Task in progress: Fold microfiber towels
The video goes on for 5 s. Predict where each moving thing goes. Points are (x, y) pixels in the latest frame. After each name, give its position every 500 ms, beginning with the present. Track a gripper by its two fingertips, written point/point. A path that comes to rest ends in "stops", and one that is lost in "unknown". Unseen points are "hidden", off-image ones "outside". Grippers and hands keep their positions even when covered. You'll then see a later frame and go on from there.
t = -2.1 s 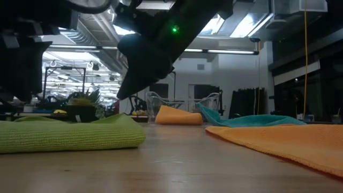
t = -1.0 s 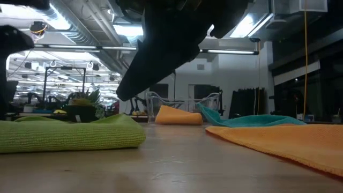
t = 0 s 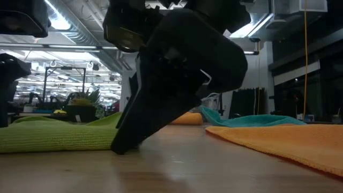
green microfiber towel: (62, 134) (60, 134) (59, 134) (62, 122) (65, 107) (69, 96) (77, 85) (76, 83) (76, 88) (95, 89) (77, 113)
right gripper: (117, 152)/(121, 138) (114, 149)/(119, 139) (110, 146)/(116, 139) (113, 120)/(119, 114) (117, 89)/(123, 84) (124, 71)/(129, 66) (139, 51)/(144, 48) (142, 51)/(147, 48) (136, 69)/(141, 64) outside (145, 84)/(149, 78)

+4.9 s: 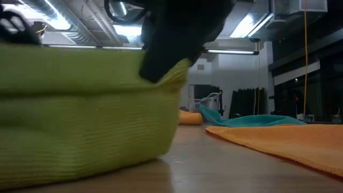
green microfiber towel: (79, 112) (69, 119) (59, 127) (48, 135) (48, 135) (48, 136) (49, 139) (47, 136) (48, 136) (51, 131) (51, 131)
left gripper: outside outside outside outside outside outside (26, 155)/(13, 156) (26, 155)/(13, 156) (30, 151)/(12, 155) (44, 131)/(7, 145) (37, 116)/(9, 125)
right gripper: (148, 80)/(153, 74) (130, 100)/(135, 95) (112, 120)/(118, 115) (94, 140)/(101, 136) (94, 140)/(101, 136) (94, 140)/(101, 136) (89, 135)/(94, 131) (76, 115)/(73, 109) (86, 103)/(81, 96) (124, 72)/(117, 64) (119, 66)/(105, 54)

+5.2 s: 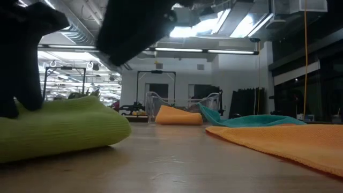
left gripper: (34, 109)/(10, 117) (31, 75)/(13, 80) (27, 41)/(17, 42) (21, 31)/(14, 31) (15, 36)/(9, 36) outside outside outside outside (7, 86)/(0, 85) outside
right gripper: (116, 64)/(101, 49) (136, 78)/(122, 67) (157, 92)/(144, 85) (162, 97)/(151, 89) (163, 95)/(151, 84) (186, 86)/(165, 77) (205, 81)/(182, 72) (171, 72)/(155, 65) (137, 62)/(128, 57) (32, 92)/(30, 84) (0, 117)/(0, 107)

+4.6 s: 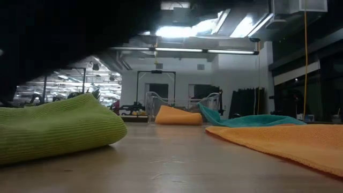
green microfiber towel: (53, 130) (53, 130) (53, 130) (72, 128) (92, 126) (118, 109) (162, 52) (180, 57) (183, 92) (181, 100) (181, 103)
left gripper: (5, 99)/(0, 99) outside (9, 62)/(0, 60) outside outside outside outside outside outside outside outside
right gripper: (0, 102)/(0, 94) (0, 121)/(0, 110) (0, 173)/(21, 142) (39, 158)/(55, 136) (78, 144)/(88, 130) (119, 113)/(124, 107) (158, 47)/(163, 43) (177, 53)/(180, 50) (180, 89)/(184, 87) (178, 97)/(183, 96) (178, 100)/(183, 98)

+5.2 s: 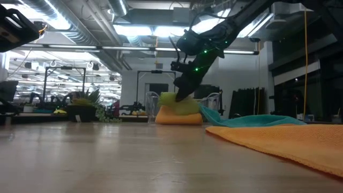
green microfiber towel: (180, 104) (178, 107) (176, 109) stops
orange microfiber towel: (297, 143) (297, 143) (297, 143) (297, 143) (288, 145) (249, 154) (236, 154) (235, 154) (234, 154) (232, 154) (220, 154)
left gripper: outside outside outside outside outside outside outside (112, 40)/(76, 46) (116, 76)/(94, 80) (121, 113)/(111, 114) (103, 129)/(98, 129)
right gripper: (177, 101)/(183, 99) (185, 83)/(183, 81) (204, 74)/(197, 73) (273, 104)/(266, 103) (308, 130)/(302, 127) (214, 129)/(209, 124) (171, 105)/(160, 97) (230, 74)/(228, 71) (272, 94)/(268, 91) (313, 114)/(307, 111) (281, 116)/(276, 110)

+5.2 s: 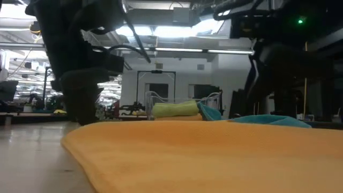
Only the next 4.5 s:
orange microfiber towel: (212, 154) (204, 154) (199, 154) (187, 152) (165, 145) (155, 141) (149, 139) stops
left gripper: (90, 130)/(85, 130) (118, 121)/(114, 121) (144, 115)/(140, 115) (118, 128)/(114, 128) (122, 123)/(118, 124) (120, 116)/(116, 116) (119, 106)/(116, 106) (121, 91)/(118, 92) (121, 86)/(117, 87) (121, 83)/(117, 85)
right gripper: (249, 112)/(245, 105) (238, 101)/(234, 97) (232, 100)/(228, 96) (229, 98)/(225, 95) (228, 98)/(224, 94) (227, 97)/(224, 94) (225, 96)/(222, 93) (222, 94)/(219, 91) stops

